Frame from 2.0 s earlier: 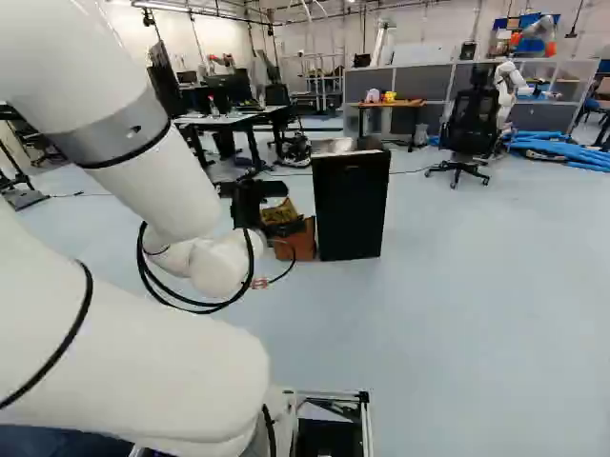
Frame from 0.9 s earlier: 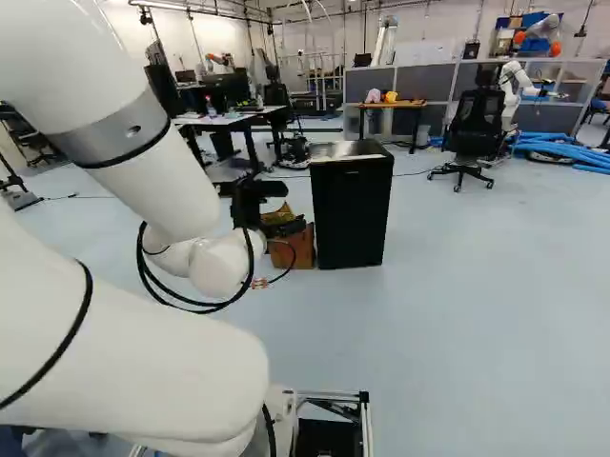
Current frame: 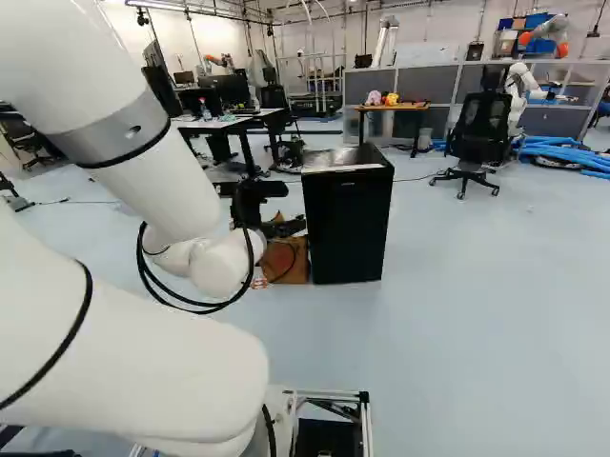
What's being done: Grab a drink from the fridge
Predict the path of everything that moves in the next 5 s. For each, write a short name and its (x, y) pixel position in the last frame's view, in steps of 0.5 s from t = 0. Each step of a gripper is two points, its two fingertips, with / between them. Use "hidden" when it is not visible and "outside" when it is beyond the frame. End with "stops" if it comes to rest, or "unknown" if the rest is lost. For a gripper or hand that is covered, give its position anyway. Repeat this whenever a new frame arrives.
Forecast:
black mini fridge door: (347, 227) (342, 234) (341, 243) (341, 251) (342, 257) stops
black gripper with orange fingertips: (304, 218)/(255, 208) (304, 218)/(255, 208) (304, 218)/(255, 208) (304, 218)/(255, 208) (304, 218)/(255, 208) (303, 217)/(255, 206) (300, 213)/(254, 203) (296, 209)/(253, 200) (291, 207)/(251, 199) (293, 208)/(254, 200) (299, 210)/(263, 201)

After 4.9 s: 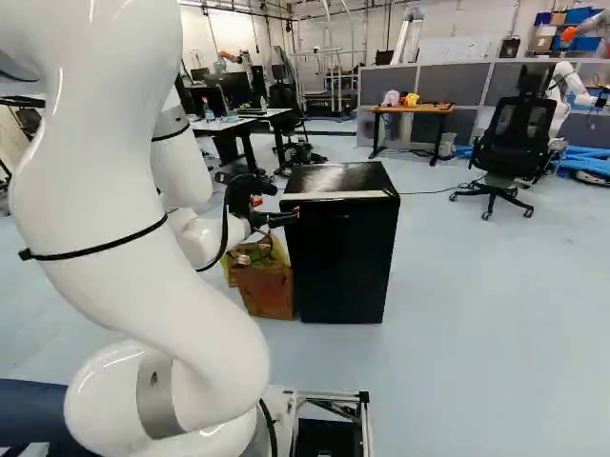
black gripper with orange fingertips: (298, 209)/(262, 201) (300, 212)/(265, 204) (300, 212)/(266, 206) (301, 214)/(268, 206) (303, 214)/(271, 206) (305, 214)/(275, 206) (308, 215)/(278, 205) stops

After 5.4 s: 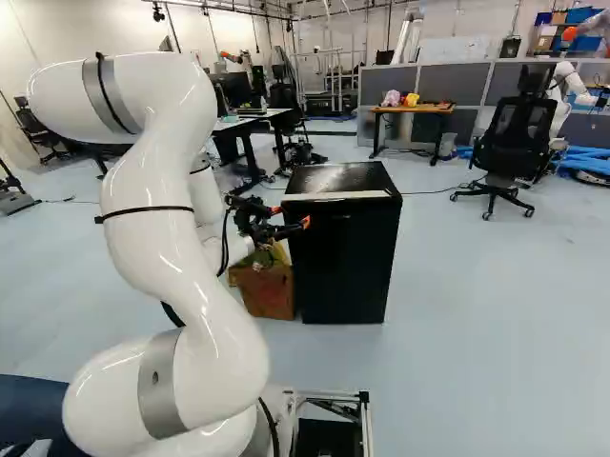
black gripper with orange fingertips: (310, 218)/(281, 208) (305, 218)/(277, 209) (304, 216)/(276, 208) (305, 216)/(278, 208) (307, 216)/(281, 207) (310, 216)/(283, 207) (312, 217)/(284, 207) (315, 219)/(286, 207) (318, 222)/(289, 209) (321, 226)/(291, 212) (324, 230)/(295, 215)

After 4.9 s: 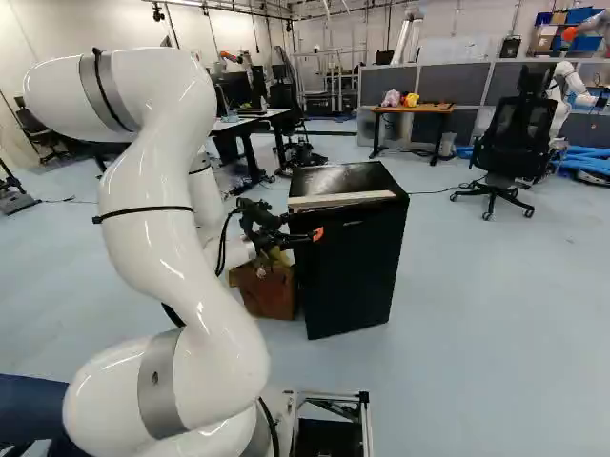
black mini fridge door: (349, 267) (349, 269) (351, 272) (353, 276) (357, 281) (365, 287) (377, 292) (389, 296) (402, 299) (418, 300) (428, 299)
black gripper with orange fingertips: (323, 229)/(295, 214) (327, 235)/(300, 216) (331, 243)/(307, 223) (335, 253)/(315, 230) (340, 266)/(325, 237) (350, 282)/(342, 246) (363, 291)/(366, 253) (376, 301)/(390, 259) (391, 309)/(414, 265) (409, 309)/(437, 267) (426, 306)/(449, 262)

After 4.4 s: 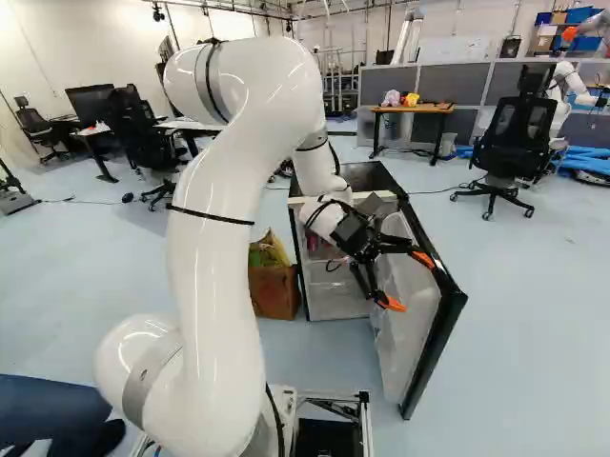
black mini fridge door: (417, 300) (426, 300) (436, 299) stops
black gripper with orange fingertips: (406, 309)/(435, 268) (422, 306)/(447, 263) (439, 303)/(458, 259) (448, 297)/(456, 252) (452, 288)/(444, 244) (453, 276)/(432, 236) (449, 266)/(418, 230) (441, 257)/(407, 227) (435, 250)/(393, 225) (414, 243)/(366, 224) (389, 241)/(339, 229)

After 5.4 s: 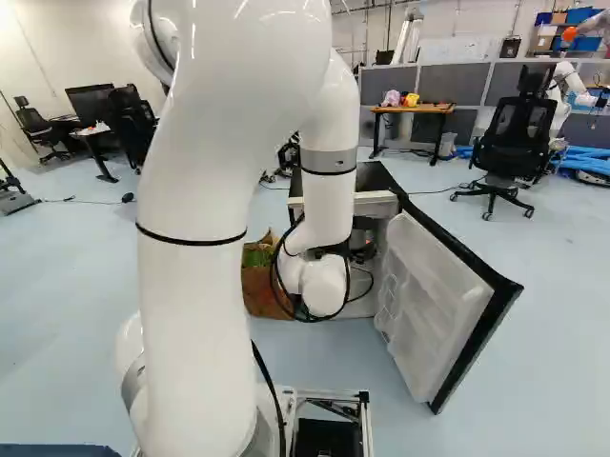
black gripper with orange fingertips: (370, 241)/(318, 235) (359, 246)/(310, 241) (356, 247)/(312, 244) (356, 247)/(315, 245) (356, 247)/(318, 245) (356, 247)/(321, 245) (356, 247)/(323, 245) (356, 244)/(324, 242) stops

